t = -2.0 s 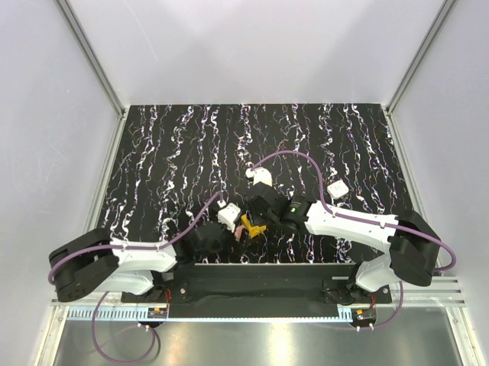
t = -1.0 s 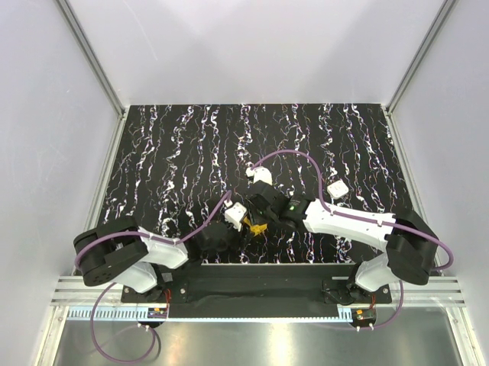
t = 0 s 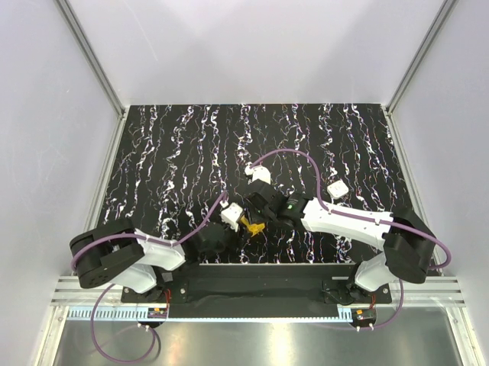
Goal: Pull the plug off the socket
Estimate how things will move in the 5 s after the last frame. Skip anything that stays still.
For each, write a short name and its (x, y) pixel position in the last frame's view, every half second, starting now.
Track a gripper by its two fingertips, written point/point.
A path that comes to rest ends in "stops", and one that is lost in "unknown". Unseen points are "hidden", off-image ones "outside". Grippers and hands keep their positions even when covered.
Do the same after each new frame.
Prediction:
yellow cube socket: (253, 223) (252, 220) (254, 219) (253, 221) (254, 224) (257, 227) (258, 227) (261, 228) (258, 228) stops
blue plug: hidden hidden (254, 208) hidden hidden hidden hidden hidden (260, 219) stops
left gripper: (241, 221)/(248, 235) (241, 219)/(248, 233) (241, 218)/(248, 232) (241, 220)/(248, 234) (243, 222)/(249, 236) (245, 224)/(251, 238) (247, 225)/(253, 238) (250, 226)/(255, 240) (241, 225)/(244, 240) (227, 219)/(229, 236) (243, 218)/(246, 228)
right gripper: (250, 215)/(260, 221) (248, 214)/(258, 221) (251, 211)/(259, 219) (250, 213)/(259, 222) (251, 216)/(259, 226) (255, 217)/(260, 228) (257, 217)/(262, 228) (260, 218)/(264, 229) stops

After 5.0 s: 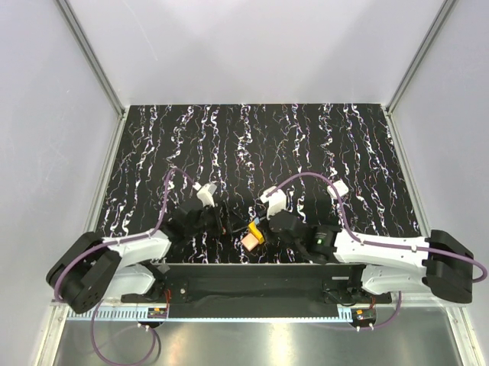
left gripper: (244, 218)/(248, 228) (250, 223)/(249, 229) (252, 227)/(251, 232) (253, 229)/(250, 236) (254, 230)/(250, 238) (254, 229)/(249, 237) (253, 228)/(248, 236) (251, 229)/(245, 234) stops

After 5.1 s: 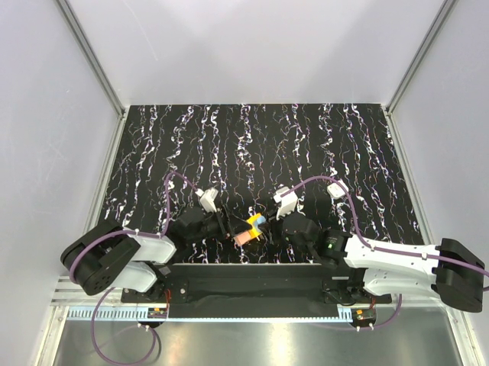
blue plug: (260, 223) (261, 223) (260, 224) (260, 225) (260, 225) (263, 223) (265, 222) (277, 208) (310, 205) (341, 210) (346, 212)
right gripper: (265, 217)/(258, 226) (266, 217)/(259, 226) (266, 218)/(259, 227) (265, 218)/(258, 228) (266, 218)/(259, 228) (268, 217)/(262, 226) (271, 215)/(265, 225) (284, 202)/(277, 210) (317, 199)/(312, 205) (348, 203)/(344, 209) (353, 199)/(354, 215)

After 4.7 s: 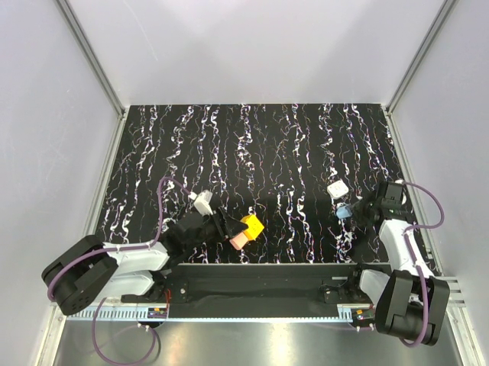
yellow cube socket: (251, 226) (251, 227) (250, 228) (248, 226) (246, 223) (245, 221) (244, 222) (242, 227) (241, 233) (241, 232) (237, 220)
pink plug: (238, 241) (238, 242) (239, 243) (242, 242) (243, 240) (243, 238) (242, 239) (242, 245) (241, 251) (242, 250) (240, 238)
left gripper: (248, 226)/(242, 232) (248, 226)/(242, 233) (248, 229)/(241, 233) (249, 228)/(242, 229) (249, 227)/(242, 225) (249, 225)/(241, 223) (248, 225)/(240, 223) (247, 227)/(239, 228) (246, 230)/(238, 232) (249, 228)/(240, 231) (240, 216)/(233, 221)
right gripper: (352, 204)/(349, 211) (354, 196)/(357, 217) (304, 187)/(297, 213) (277, 205)/(279, 231) (258, 217)/(267, 243) (254, 217)/(263, 240) (253, 217)/(258, 238) (252, 221)/(253, 240) (251, 225)/(249, 242) (251, 224)/(249, 242) (250, 218)/(245, 232)

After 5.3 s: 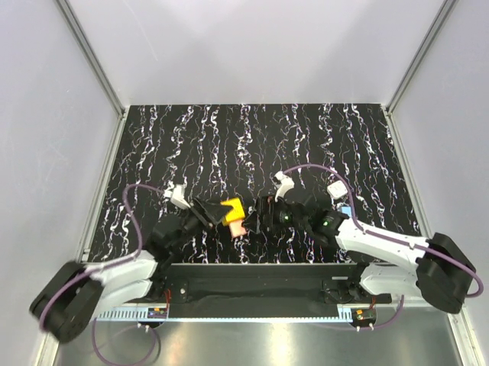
yellow cube socket: (233, 210) (213, 205) (215, 201) (215, 196) (219, 196) (220, 195) (222, 195) (222, 195) (226, 199) (231, 204) (235, 207)
pink plug: (238, 228) (222, 220) (223, 217) (226, 210) (229, 210) (230, 209) (231, 209) (231, 209) (235, 212) (240, 217) (245, 221)
left gripper: (233, 207)/(227, 214) (214, 201)/(208, 210) (215, 198)/(209, 207) (215, 194)/(209, 203) (218, 194)/(212, 203) (219, 193)/(213, 202) (220, 193)/(214, 202) (220, 193)/(214, 202) (224, 196)/(218, 206) (229, 200)/(223, 210) (233, 202)/(227, 213)
right gripper: (249, 213)/(242, 225) (237, 218)/(232, 224) (231, 217)/(225, 226) (232, 209)/(226, 216) (233, 209)/(226, 217) (235, 208)/(228, 216) (235, 208)/(227, 216) (235, 208)/(227, 216) (239, 211)/(231, 219) (244, 215)/(235, 222) (249, 219)/(240, 226)

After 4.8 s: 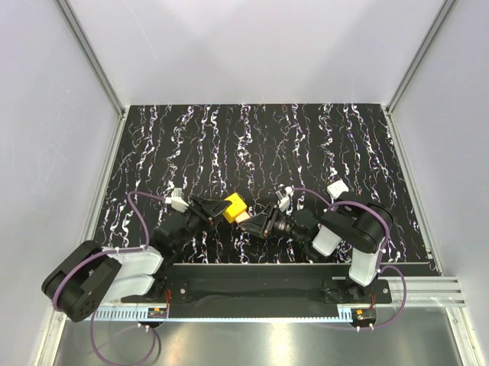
yellow cube socket: (234, 207) (231, 204) (220, 198) (225, 210) (232, 222) (240, 221) (238, 222) stops
pink plug: (243, 220) (250, 230) (259, 242) (270, 224) (288, 202) (318, 206) (320, 206) (323, 207) stops
left gripper: (232, 202)/(226, 213) (229, 199)/(224, 210) (218, 193)/(213, 203) (224, 205)/(218, 214) (233, 216)/(225, 224) (240, 214)/(231, 223) (239, 215)/(230, 224) (238, 215)/(228, 225) (231, 215)/(219, 228) (222, 215)/(208, 230) (219, 218)/(203, 235)
right gripper: (247, 217)/(238, 224) (254, 228)/(246, 235) (262, 239)/(256, 247) (274, 220)/(267, 228) (291, 199)/(282, 207) (321, 201)/(312, 209) (324, 201)/(315, 209) (326, 201)/(318, 210) (327, 200)/(318, 208) (328, 199)/(319, 206) (321, 199)/(332, 215)

